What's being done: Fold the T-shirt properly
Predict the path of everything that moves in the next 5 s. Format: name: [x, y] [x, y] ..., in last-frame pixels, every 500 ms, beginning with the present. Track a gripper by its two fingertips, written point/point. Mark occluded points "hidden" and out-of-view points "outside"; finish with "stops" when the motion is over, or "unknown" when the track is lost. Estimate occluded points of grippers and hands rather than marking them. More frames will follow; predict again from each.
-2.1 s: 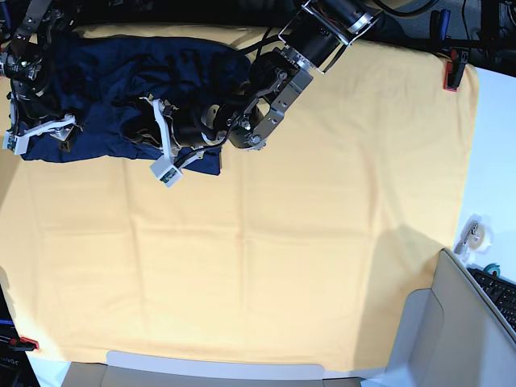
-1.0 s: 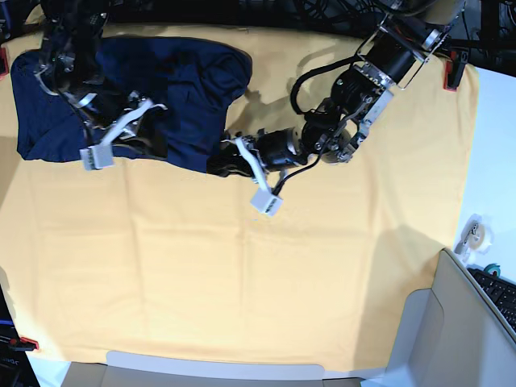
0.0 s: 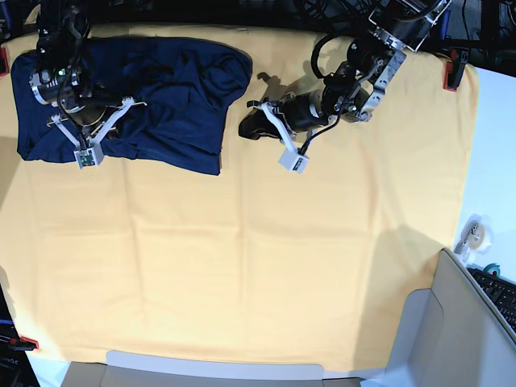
robot's left gripper: [240, 131]/[240, 131] [232, 122]/[231, 122] [288, 105]/[286, 104] [255, 77]/[243, 70] [240, 97]/[228, 90] [228, 85]/[222, 81] [164, 53]/[164, 52] [156, 44]/[155, 27] [211, 81]/[211, 81] [219, 103]/[219, 103] [190, 104]/[190, 104]
robot's right gripper: [120, 124]/[120, 124] [52, 152]/[52, 152] [51, 99]/[50, 99] [66, 73]/[66, 73] [61, 53]/[61, 53] [76, 51]/[75, 51] [76, 51]/[75, 51] [81, 50]/[81, 50] [91, 54]/[90, 55] [40, 80]/[39, 80] [33, 90]/[32, 90]

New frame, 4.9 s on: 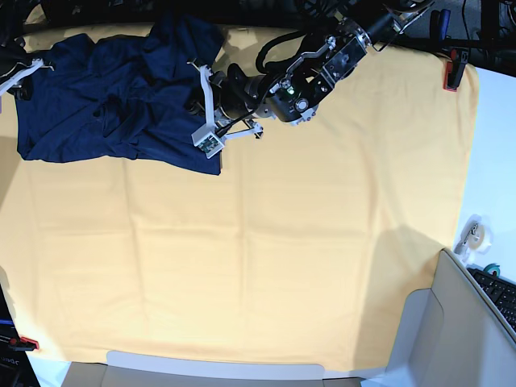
navy blue T-shirt: [125, 97] [125, 97] [125, 97] [125, 97] [125, 97] [125, 97] [125, 97] [125, 97] [125, 97] [128, 96] [135, 95]
robot's left gripper: [191, 103]/[191, 103] [188, 87]/[188, 87] [138, 49]/[138, 49] [140, 82]/[140, 82] [198, 103]/[198, 103] [202, 100]/[202, 100] [205, 87]/[205, 87] [219, 87]/[212, 79] [224, 85]/[217, 77] stops
robot's right gripper: [33, 90]/[32, 90] [33, 90]/[33, 90] [36, 86]/[36, 86] [55, 92]/[55, 92] [179, 93]/[179, 93] [166, 66]/[165, 66] [64, 76]/[63, 76] [1, 79]/outside [27, 111]/[13, 103] [64, 134]/[49, 128] [90, 107]/[71, 107]

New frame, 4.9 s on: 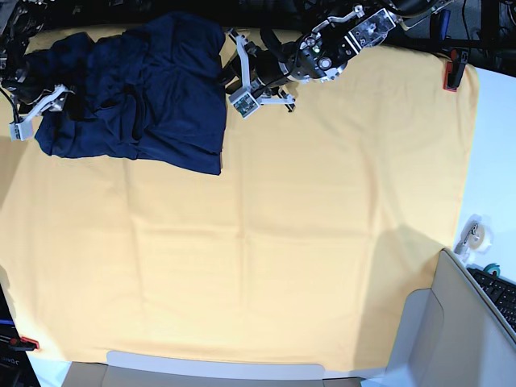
navy blue T-shirt: [135, 95] [139, 94] [156, 92] [165, 93] [169, 94] [170, 93] [171, 93] [173, 92] [178, 90] [186, 90] [189, 91]
robot's left gripper: [226, 85]/[220, 77] [227, 85]/[220, 77] [227, 84]/[220, 76] [230, 84]/[223, 76] [238, 86]/[231, 78] [238, 86]/[231, 79] [238, 86]/[231, 78] [239, 86]/[231, 78] [239, 86]/[231, 79] [239, 86]/[232, 79] [243, 91]/[236, 83]
robot's right gripper: [86, 109]/[67, 109] [90, 109]/[86, 109] [136, 123]/[134, 124] [198, 127]/[196, 127] [230, 117]/[206, 127] [123, 147]/[103, 144] [123, 133]/[108, 131] [147, 126]/[146, 126] [144, 111]/[143, 111] [232, 67]/[231, 67] [237, 60]/[231, 68]

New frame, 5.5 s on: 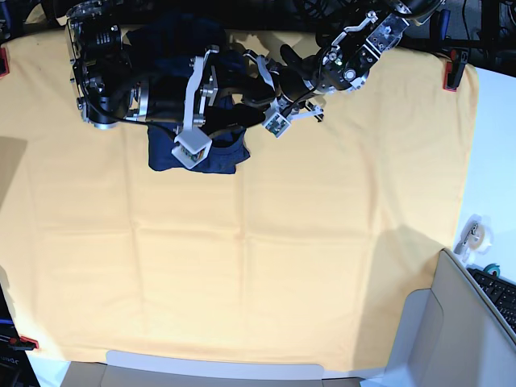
robot's left gripper: [256, 103]/[248, 96] [265, 104]/[257, 98] [266, 103]/[257, 97] [266, 104]/[258, 99] [266, 105]/[258, 99] [276, 112]/[267, 106] [276, 111]/[267, 106] [288, 101]/[278, 96] [295, 77]/[283, 71] [247, 62]/[236, 53] [237, 56]/[227, 45]
robot's right gripper: [266, 88]/[258, 107] [120, 148]/[120, 148] [125, 85]/[125, 85] [206, 29]/[206, 29] [167, 146]/[166, 146] [153, 157]/[144, 150] [177, 167]/[164, 162] [180, 164]/[178, 163] stops

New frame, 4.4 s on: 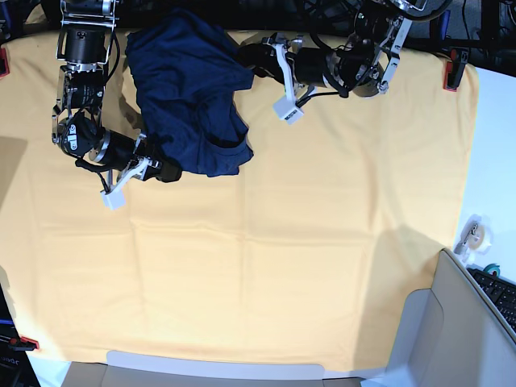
navy blue T-shirt: [192, 92] [191, 92] [190, 92] [191, 94] [204, 98] [216, 103] [203, 87] [200, 80] [199, 79] [198, 81] [200, 83]
robot's left gripper: [251, 58]/[240, 50] [241, 57]/[231, 46] [229, 56]/[220, 45] [226, 51]/[226, 51] [268, 79]/[267, 79] [295, 128]/[294, 128] [273, 111]/[269, 106] [290, 100]/[281, 92] [287, 78]/[278, 71] [253, 55]/[245, 46] [253, 54]/[252, 53]
robot's right gripper: [180, 164]/[178, 163] [180, 165]/[178, 164] [182, 164]/[180, 164] [181, 166]/[179, 165] [158, 151]/[155, 150] [146, 116]/[143, 116] [127, 92]/[124, 92] [131, 91]/[119, 91] [132, 98]/[118, 97] [133, 98]/[118, 98] [129, 97]/[129, 97]

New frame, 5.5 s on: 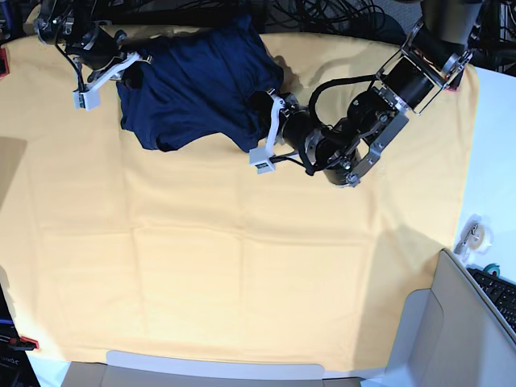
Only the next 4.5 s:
robot's left gripper: [265, 96]/[264, 94] [250, 121]/[249, 120] [266, 133]/[265, 131] [267, 132]/[259, 121] [293, 168]/[283, 159] [321, 168]/[310, 161] [348, 167]/[337, 162] [408, 154]/[396, 152] [451, 107]/[437, 104] [471, 42]/[465, 42]
robot's right gripper: [143, 80]/[143, 80] [159, 70]/[159, 70] [123, 52]/[122, 52] [123, 67]/[122, 66] [119, 83]/[108, 77] [113, 112]/[102, 106] [100, 138]/[90, 131] [52, 137]/[47, 127] [42, 64]/[34, 55] outside

